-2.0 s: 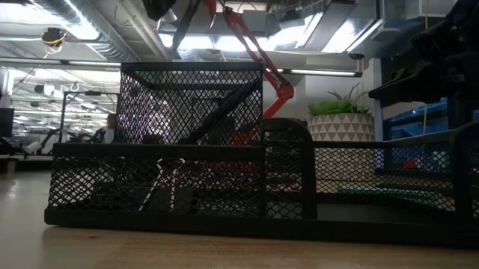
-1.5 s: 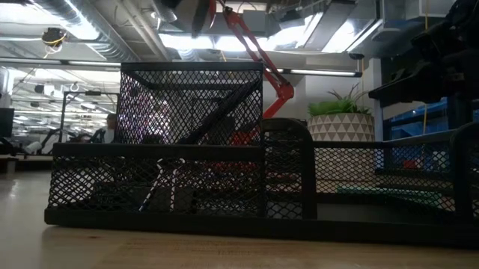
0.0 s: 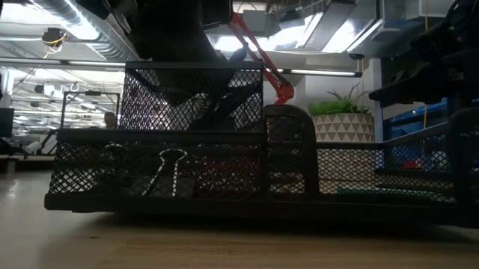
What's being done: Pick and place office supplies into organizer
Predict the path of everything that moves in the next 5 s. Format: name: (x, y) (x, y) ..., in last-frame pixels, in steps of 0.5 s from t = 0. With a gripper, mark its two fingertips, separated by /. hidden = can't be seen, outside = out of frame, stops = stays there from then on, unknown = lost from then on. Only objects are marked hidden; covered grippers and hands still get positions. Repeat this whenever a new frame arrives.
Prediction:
black mesh desk organizer: (253, 155) (252, 166) stops
black pen: (220, 86) (215, 110) (214, 114) stops
robot's left gripper: (224, 92)/(222, 82) (232, 71)/(229, 55) (222, 56)/(220, 41) (182, 103)/(181, 101) (196, 106)/(189, 110) (206, 122)/(194, 128) (209, 165)/(197, 170) (213, 164)/(203, 169) (211, 166)/(205, 168) (208, 165)/(208, 165) (220, 92)/(219, 92)
robot's right gripper: (375, 96)/(369, 97) (375, 96)/(369, 97) (375, 96)/(369, 97) (375, 96)/(369, 97) (376, 99)/(370, 99) (378, 104)/(371, 104) stops

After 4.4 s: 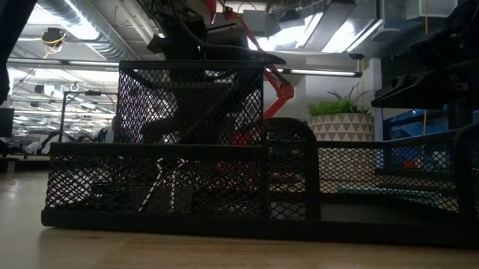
black mesh desk organizer: (251, 168) (251, 168) (251, 168) (254, 168) (257, 167) (261, 167) (267, 167) (268, 167) (269, 167) (275, 167) (275, 167)
black pen: (214, 114) (214, 114) (214, 114) (216, 115) (218, 116) (222, 117) (227, 117) (229, 118) stops
black binder clip: hidden (206, 99) (201, 7) (197, 47) (192, 86) (192, 112) (197, 119) (196, 126) (198, 145) (216, 184) (216, 184)
robot's left gripper: (209, 166)/(209, 167) (217, 113)/(217, 113) outside outside (190, 83)/(190, 83) (187, 104)/(187, 104) (193, 109)/(193, 108) (189, 118)/(188, 117) (192, 118)/(189, 115) (204, 106)/(201, 100) (213, 18)/(207, 1)

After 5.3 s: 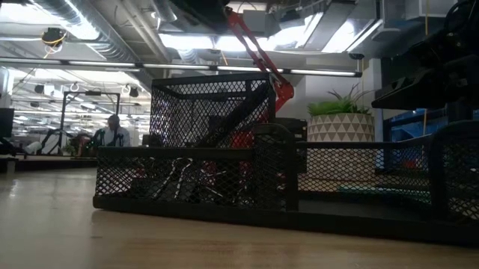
robot's left gripper: (221, 31)/(217, 23) (220, 86)/(218, 87) (211, 110)/(210, 110) (210, 117)/(211, 117) (196, 137)/(197, 138) (192, 167)/(195, 170) (190, 181)/(194, 184) (191, 183)/(193, 184) (192, 184)/(192, 184) (197, 175)/(198, 175) (207, 140)/(207, 140)

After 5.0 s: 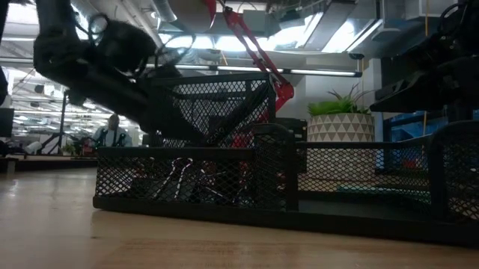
black mesh desk organizer: (275, 167) (275, 167) (275, 167) (275, 167) (275, 167) (275, 167) (275, 167) (275, 167) (284, 166) stops
black binder clip: (216, 184) (216, 184) (216, 184) (216, 184) (216, 184) (216, 184) (216, 184) (216, 184) (227, 185) (230, 185) (232, 185)
light blue pencil: hidden (196, 91) (186, 60) (192, 36) (198, 12) (191, 37) (182, 74) (192, 88) (208, 101) (199, 100) (191, 100)
robot's left gripper: (207, 140)/(207, 140) (196, 90)/(196, 90) (184, 61)/(183, 61) (154, 1)/outside outside (101, 0)/outside (121, 42)/(118, 41) (139, 58)/(136, 58) (151, 73)/(147, 72) (157, 68)/(152, 67) (168, 47)/(163, 45)

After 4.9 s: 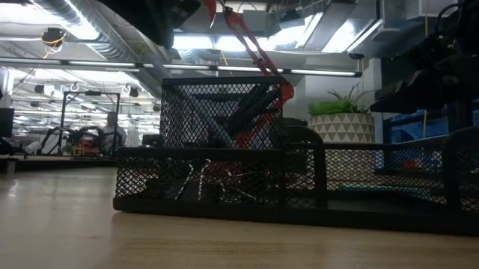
red utility knife: (145, 172) (145, 172) (145, 172) (145, 172) (145, 172) (145, 172) (145, 172) (145, 172) (145, 172) (145, 171) (149, 159)
robot's left gripper: (169, 47)/(163, 45) (175, 40)/(171, 39) (172, 64)/(167, 62) (154, 96)/(158, 97) (148, 136)/(153, 139) (151, 149)/(157, 150) (148, 158)/(155, 159) (148, 166)/(154, 167) (146, 175)/(151, 177) (147, 176)/(150, 177) (150, 162)/(152, 163)

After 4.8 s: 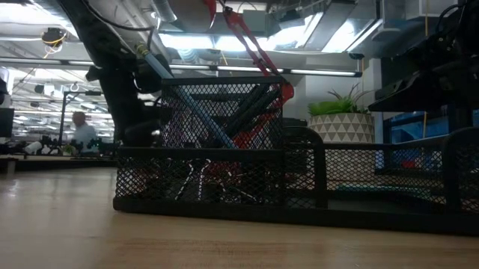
black mesh desk organizer: (287, 166) (287, 166) (287, 166) (287, 166) (287, 166) (287, 166) (275, 153) (278, 156) (280, 164) stops
black pen: (237, 120) (237, 120) (237, 120) (237, 120) (237, 120) (237, 120) (228, 114) (231, 116) (233, 119) stops
black binder clip: (232, 185) (232, 185) (232, 185) (232, 185) (232, 185) (232, 185) (210, 177) (213, 179) (214, 182) (217, 183) (219, 184)
red utility knife: (145, 170) (152, 130) (153, 96) hidden hidden (206, 21) (216, 123) (220, 124) (224, 122) (225, 145) (226, 150)
robot's left gripper: (148, 171)/(150, 171) (159, 140)/(160, 138) (172, 58)/(168, 51) outside outside (221, 15)/(215, 1) (225, 123)/(222, 122) (226, 130)/(223, 129) (231, 123)/(229, 122) (232, 122)/(227, 120) (248, 66)/(243, 51)

